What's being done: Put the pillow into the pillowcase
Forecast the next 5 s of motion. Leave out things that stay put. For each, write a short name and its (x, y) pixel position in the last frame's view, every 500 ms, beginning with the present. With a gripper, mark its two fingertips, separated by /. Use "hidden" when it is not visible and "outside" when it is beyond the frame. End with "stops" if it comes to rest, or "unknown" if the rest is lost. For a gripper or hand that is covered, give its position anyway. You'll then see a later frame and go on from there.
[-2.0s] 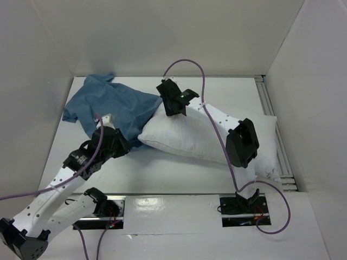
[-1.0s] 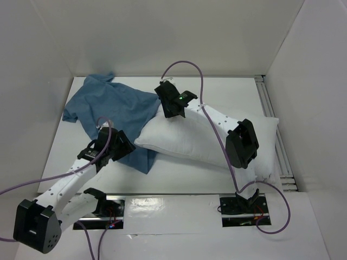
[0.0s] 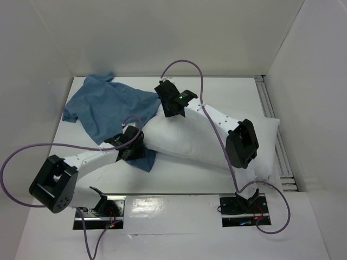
robot's left gripper: (135, 156)/(144, 155) (132, 145)/(132, 145) (128, 139)/(128, 139) (141, 143)/(141, 143) (139, 142)/(153, 143) (138, 129)/(151, 128) (148, 125)/(148, 125) (157, 115)/(157, 115) (159, 124)/(159, 124) (162, 119)/(162, 119) (169, 113)/(169, 113)
robot's right gripper: (171, 112)/(171, 112) (171, 112)/(171, 112) (172, 112)/(172, 112) (169, 110)/(169, 110) (167, 111)/(167, 111) (167, 112)/(167, 112) (167, 112)/(167, 112) (167, 112)/(167, 112) (171, 105)/(189, 107) (200, 121)/(219, 124) (204, 125)/(204, 125)

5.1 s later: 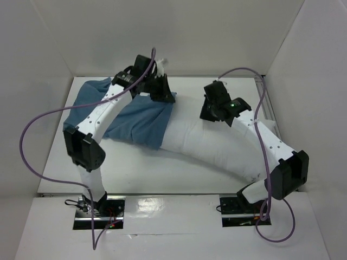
white pillow: (208, 135) (204, 132) (202, 135) (202, 135) (202, 135) (203, 140) (205, 146) stops
blue pillowcase: (121, 114) (128, 112) (133, 115) (133, 115) (133, 115) (138, 110) (144, 104) (146, 101) stops
robot's left gripper: (175, 102)/(175, 102) (175, 130)/(175, 130) (165, 97)/(170, 97) (159, 97)/(171, 96) (167, 93)/(178, 93) (176, 95)/(176, 95) (199, 98)/(199, 98) (181, 94)/(195, 96) (136, 128)/(153, 129) (139, 143)/(154, 143) (141, 130)/(154, 130)
robot's right gripper: (202, 116)/(202, 116) (193, 119)/(193, 119) (188, 122)/(188, 122) (186, 124)/(186, 124) (186, 125)/(186, 125) (186, 124)/(186, 124) (185, 126)/(185, 126) (182, 120)/(197, 120) (171, 125)/(190, 120) (176, 128)/(196, 124) (183, 127)/(203, 124)

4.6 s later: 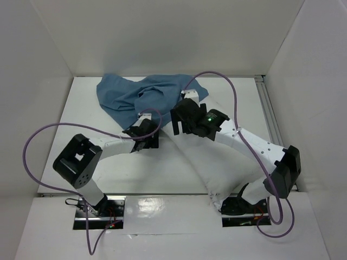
white pillow: (206, 144) (206, 144) (206, 145) (201, 123) (195, 114) (191, 125) (189, 127) (187, 129) (187, 129) (186, 129) (187, 121)
blue pillowcase: (148, 100) (148, 100) (148, 100) (142, 97) (133, 105) (126, 115) (126, 120) (127, 125) (126, 125) (127, 125) (128, 118)
robot's left gripper: (139, 143)/(154, 143) (142, 129)/(154, 129) (149, 126)/(149, 126) (167, 113)/(167, 113) (175, 131)/(175, 131) (169, 128)/(169, 128) (160, 103)/(170, 104) (159, 97)/(173, 98) (153, 100)/(153, 100) (158, 93)/(158, 93) (171, 97)/(171, 97)
robot's right gripper: (178, 127)/(198, 124) (184, 128)/(204, 125) (186, 138)/(205, 133) (199, 108)/(199, 108) (192, 126)/(192, 126) (183, 121)/(185, 121) (219, 99)/(237, 107) (223, 114)/(240, 121) (218, 119)/(234, 127) (221, 118)/(238, 126) (209, 119)/(209, 119)

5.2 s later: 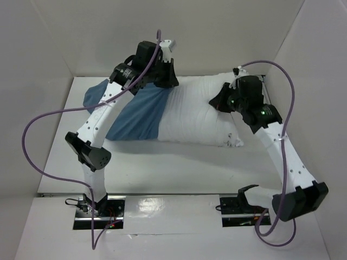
white pillow: (189, 110) (175, 128) (181, 125) (182, 125) (182, 125) (182, 124) (183, 122) (183, 117) (178, 105) (178, 108) (183, 144)
blue pillowcase: (129, 110) (136, 101) (132, 106) (129, 104) (129, 104) (129, 103) (130, 101) (130, 100) (134, 90) (132, 93) (115, 144)
robot's left gripper: (179, 84)/(179, 84) (186, 107)/(193, 109) (149, 87)/(167, 92) (125, 144)/(138, 143) (132, 139)/(145, 138) (134, 134)/(139, 133) (138, 128)/(138, 128) (144, 127)/(144, 127) (178, 99)/(178, 99) (166, 112)/(166, 112) (156, 120)/(156, 120)
robot's right gripper: (210, 102)/(210, 102) (208, 133)/(208, 133) (208, 113)/(226, 117) (210, 133)/(229, 137) (207, 137)/(225, 141) (206, 138)/(225, 141) (206, 147)/(224, 149) (210, 153)/(210, 153) (196, 130)/(196, 130) (211, 130)/(211, 130) (225, 131)/(225, 131)

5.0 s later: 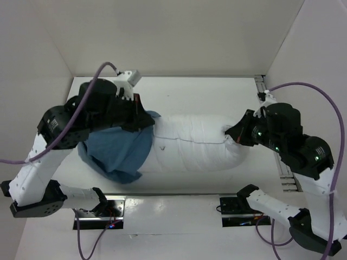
white pillow: (183, 144) (169, 131) (171, 131) (171, 131) (171, 131) (164, 132) (164, 132) (164, 132) (170, 120) (186, 123) (199, 130)
blue pillowcase: (115, 144) (98, 116) (112, 102) (112, 101) (112, 101) (112, 101) (112, 101) (114, 101) (127, 94) (140, 113) (145, 125)
robot's left gripper: (156, 120)/(156, 120) (164, 95)/(179, 96) (127, 79)/(143, 79) (115, 104)/(128, 103) (110, 101)/(123, 100) (109, 102)/(122, 101) (108, 102)/(119, 102) (113, 99)/(113, 99) (158, 101)/(158, 101) (184, 107)/(184, 107) (179, 104)/(196, 109)
robot's right gripper: (225, 131)/(225, 131) (220, 106)/(234, 113) (226, 100)/(243, 108) (211, 133)/(227, 140) (209, 136)/(225, 143) (193, 143)/(209, 147) (194, 142)/(210, 147) (192, 144)/(208, 149) (194, 137)/(194, 137) (214, 122)/(215, 122) (216, 113)/(235, 116)

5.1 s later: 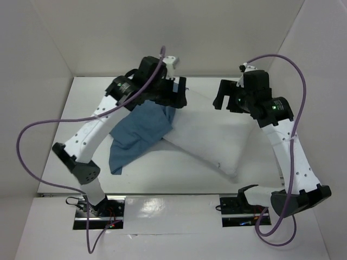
white pillow: (201, 130) (201, 130) (202, 131) (202, 131) (202, 131) (201, 129) (201, 129) (200, 122) (198, 114) (194, 111) (183, 122)
blue pillowcase: (145, 125) (145, 125) (145, 125) (145, 117) (135, 121) (130, 121) (130, 121) (129, 122) (127, 122) (124, 124) (119, 126)
robot's left gripper: (168, 99)/(186, 103) (155, 116)/(171, 117) (160, 122)/(164, 122) (120, 95)/(120, 95) (108, 99)/(124, 95) (147, 130)/(161, 132) (160, 139)/(171, 143) (159, 135)/(159, 135) (181, 119)/(181, 119) (179, 141)/(179, 141) (160, 94)/(173, 97)
robot's right gripper: (214, 103)/(234, 106) (188, 105)/(206, 105) (177, 120)/(188, 119) (183, 120)/(183, 120) (177, 119)/(188, 119) (220, 101)/(239, 108) (238, 132)/(256, 141) (230, 138)/(247, 147) (219, 126)/(219, 126) (202, 132)/(203, 132) (199, 137)/(215, 142)

